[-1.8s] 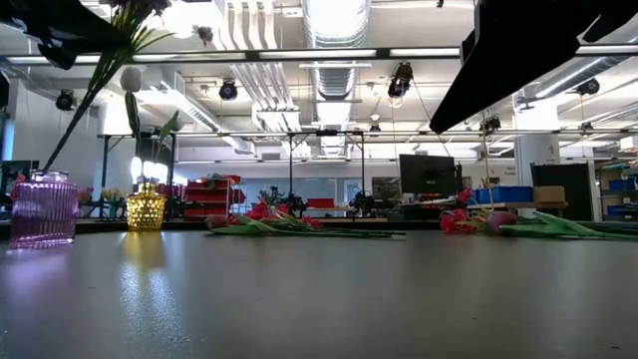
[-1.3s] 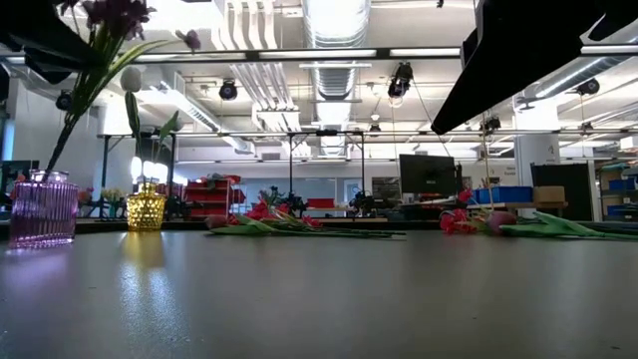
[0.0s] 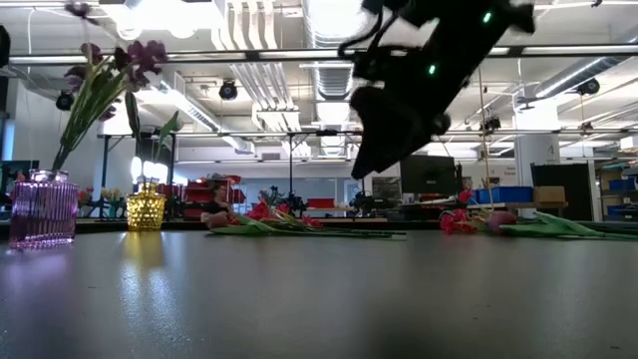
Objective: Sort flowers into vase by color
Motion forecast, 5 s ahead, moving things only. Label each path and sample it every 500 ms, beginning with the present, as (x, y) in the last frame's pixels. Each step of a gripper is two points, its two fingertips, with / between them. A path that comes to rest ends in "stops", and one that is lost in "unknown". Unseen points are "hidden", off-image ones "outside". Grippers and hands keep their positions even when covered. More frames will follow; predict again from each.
purple flower bunch: (304, 223) hidden hidden hidden hidden hidden (159, 15) (140, 19) (120, 23) (107, 28) (99, 34)
left gripper: outside outside outside outside outside outside outside outside (118, 0)/(104, 10) (114, 10)/(102, 19) (107, 27)/(100, 34)

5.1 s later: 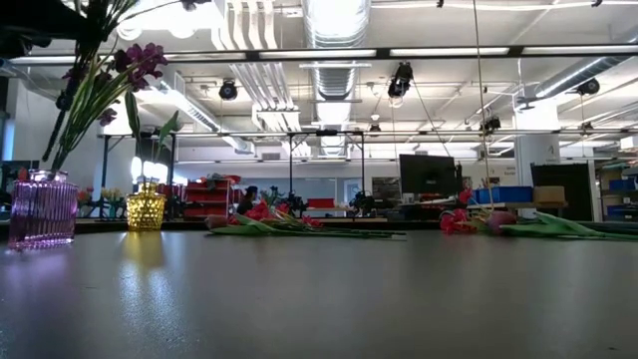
purple ribbed glass vase: (44, 210) (59, 210) (78, 209) (87, 209) stops
purple flower bunch: (100, 100) (104, 94) (105, 91) (98, 91) (90, 92) stops
purple flower bunch: (98, 35) (103, 58) (106, 75) (112, 81) (122, 82) (129, 83) stops
red flower bunch: (299, 221) (299, 221) (299, 221) (299, 221) (299, 221) (300, 221) (324, 222) (394, 226) (389, 210) (364, 131) (339, 51)
pink tulip: (284, 228) (284, 228) (284, 228) (284, 228) (284, 228) (287, 229) (302, 230) (327, 232) stops
left gripper: (106, 30)/(100, 37) (116, 56)/(110, 63) (115, 70)/(109, 79) (83, 50)/(71, 93) (55, 28)/(36, 104) outside outside outside outside outside outside
right gripper: outside outside outside outside (310, 123)/(329, 132) (359, 229)/(373, 224) (403, 231)/(412, 229) (486, 206)/(495, 204) (401, 171)/(412, 171) (365, 104)/(374, 107) (328, 37)/(337, 43)

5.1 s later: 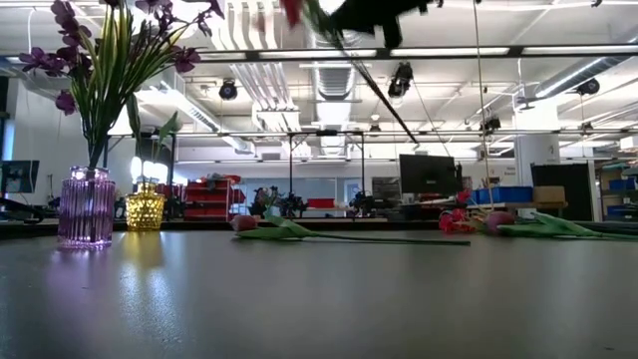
yellow textured glass vase: (145, 208) (145, 208) (145, 208) (145, 208) (145, 208) (145, 208) (145, 208) (145, 208) (145, 208) (155, 208) (168, 208)
red flower bunch: (334, 35) (322, 5) (289, 5) hidden (165, 15) (164, 35) (169, 63) (170, 78) (167, 90) (168, 107) (176, 120)
white tulip: (140, 135) (140, 135) (140, 135) (140, 135) (140, 135) (140, 135) (140, 135) (140, 135) (140, 135) (154, 138) (174, 140)
left gripper: outside outside outside outside (179, 25)/(173, 28) (179, 48)/(172, 50) (178, 90)/(171, 93) (177, 110)/(170, 113) (175, 121)/(168, 124) (176, 135)/(168, 138) (181, 143)/(170, 146)
right gripper: (321, 24)/(329, 30) outside outside outside outside (289, 0)/(299, 0) (288, 0)/(295, 1) (291, 0)/(297, 2) (298, 0)/(304, 2) (304, 1)/(308, 4) (309, 2)/(312, 12)

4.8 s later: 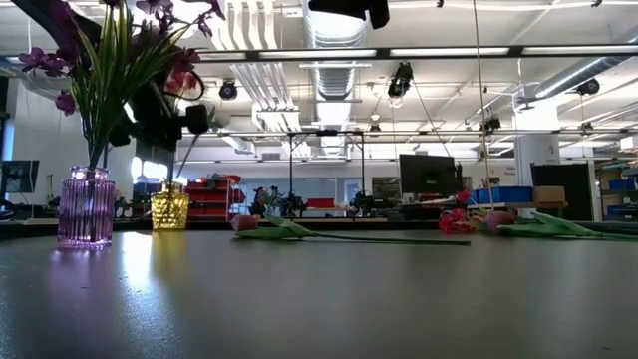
purple ribbed glass vase: (86, 209) (86, 209) (86, 209) (86, 209) (86, 209) (86, 209) (86, 209) (83, 209) (62, 210) stops
yellow textured glass vase: (169, 208) (166, 208) (151, 208) (140, 209) (153, 213) (154, 213) (155, 213) (145, 213) (150, 212) (158, 213) (167, 213)
purple flower bunch: (87, 92) (87, 92) (87, 92) (87, 92) (87, 92) (86, 92) (85, 92) (74, 92) (34, 92) (35, 92) (40, 92)
purple flower bunch: (130, 83) (130, 83) (130, 83) (130, 83) (128, 83) (125, 82) (122, 82) (119, 82) (92, 78) (94, 78) (101, 79)
red flower bunch: (174, 117) (179, 125) (145, 134) (68, 168) (35, 211) (35, 211) (35, 211) (25, 212) (25, 211) (35, 211) (41, 210)
white tulip: (174, 140) (174, 140) (148, 142) (116, 147) (127, 150) (124, 150) (122, 150) (105, 155) (130, 165) (143, 160) (157, 156)
left gripper: (179, 146)/(171, 150) (184, 139)/(168, 141) (184, 131)/(162, 133) (191, 131)/(167, 137) (204, 142)/(183, 152) (196, 148)/(183, 159) (189, 155)/(182, 167) (170, 184)/(149, 182) (212, 181)/(191, 183) (211, 165)/(208, 173) (230, 160)/(217, 169)
right gripper: (308, 2)/(309, 9) (310, 3)/(317, 16) (314, 8)/(325, 26) (319, 17)/(330, 35) (320, 28)/(331, 45) (319, 49)/(331, 64) (319, 71)/(331, 83) (304, 95)/(320, 104) (296, 90)/(312, 99) (289, 96)/(305, 104) (282, 114)/(291, 119)

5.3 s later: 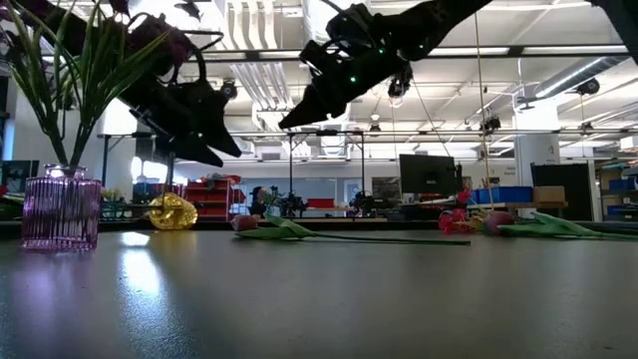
yellow textured glass vase: (172, 212) (183, 212) (193, 212) (197, 212) (197, 212) (213, 212) (219, 212) (219, 212) (219, 212) (228, 212) (282, 207)
purple flower bunch: (43, 92) (50, 91) (57, 90) (58, 90) (54, 90) (47, 90) (48, 90) (44, 90) stops
purple flower bunch: (105, 80) (108, 80) (111, 80) (115, 81) stops
red flower bunch: (45, 209) (53, 209) (61, 208) (65, 207) (65, 207) (72, 207) (75, 207) (75, 207) (75, 207) (79, 208) (75, 213)
pink tulip: (325, 232) (325, 232) (325, 232) (325, 232) (325, 232) (325, 232) (325, 232) (325, 232) (325, 232) (325, 232) (345, 233)
white tulip: (166, 155) (174, 155) (182, 155) (178, 151) (166, 145) (191, 168) (229, 225) stops
left gripper: (241, 157)/(222, 167) (240, 169)/(211, 177) (238, 181)/(199, 188) (239, 171)/(203, 179) (241, 148)/(216, 158) (250, 127)/(231, 149) (247, 134)/(228, 155) (232, 183)/(206, 192) (222, 205)/(191, 206) (233, 212)/(206, 215) (276, 214)/(254, 212)
right gripper: (278, 125)/(283, 129) (290, 131)/(297, 136) (301, 137)/(311, 143) (309, 143)/(319, 150) (315, 148)/(325, 157) (305, 136)/(316, 152) (305, 135)/(312, 147) (319, 142)/(324, 153) (335, 152)/(338, 162) (336, 152)/(338, 162) (362, 166)/(370, 162)

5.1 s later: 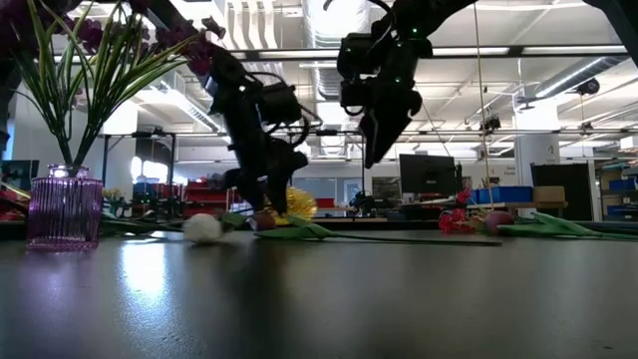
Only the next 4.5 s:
yellow textured glass vase: (290, 206) (347, 212) (379, 211) (388, 212) (376, 210) (348, 201) (310, 176) (315, 185) (324, 197) (321, 203)
pink tulip: (348, 233) (360, 234) (386, 236) (395, 236) (392, 236) stops
white tulip: (224, 225) (218, 225) (227, 225) (231, 225) (223, 223) (204, 215) (204, 130) (236, 127) (269, 129) (291, 132)
left gripper: (283, 214)/(261, 211) (298, 209)/(281, 208) (257, 164)/(237, 170) (230, 152)/(207, 164) (227, 134)/(204, 148) (220, 117)/(198, 135) (178, 52)/(153, 69) (181, 75)/(156, 94) (187, 104)/(162, 126) (176, 134)/(154, 155)
right gripper: (366, 169)/(376, 163) (372, 170)/(389, 166) (366, 184)/(397, 183) (373, 206)/(406, 216) (366, 210)/(388, 224) (333, 197)/(341, 206) (298, 165)/(295, 172) (303, 174)/(299, 181) (311, 187)/(306, 194) (311, 195)/(310, 205)

